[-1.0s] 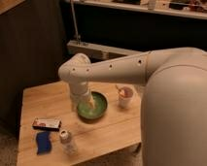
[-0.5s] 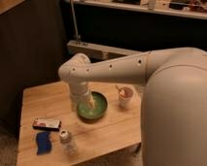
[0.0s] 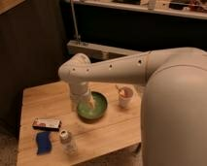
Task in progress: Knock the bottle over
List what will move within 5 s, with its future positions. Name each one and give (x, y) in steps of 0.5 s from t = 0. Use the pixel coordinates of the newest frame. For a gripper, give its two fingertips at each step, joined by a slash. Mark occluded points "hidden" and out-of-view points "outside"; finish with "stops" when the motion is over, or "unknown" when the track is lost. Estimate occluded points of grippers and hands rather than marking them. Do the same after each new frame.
robot's right gripper: (73, 109)/(93, 107) (73, 109)/(93, 107) (73, 109)/(93, 107) (72, 108)/(92, 106) (72, 101)/(87, 100) (75, 103)/(77, 103) (75, 105)/(77, 105) (78, 121)/(80, 121) (77, 146)/(78, 146) (69, 152)/(70, 152) (63, 140)/(65, 140)

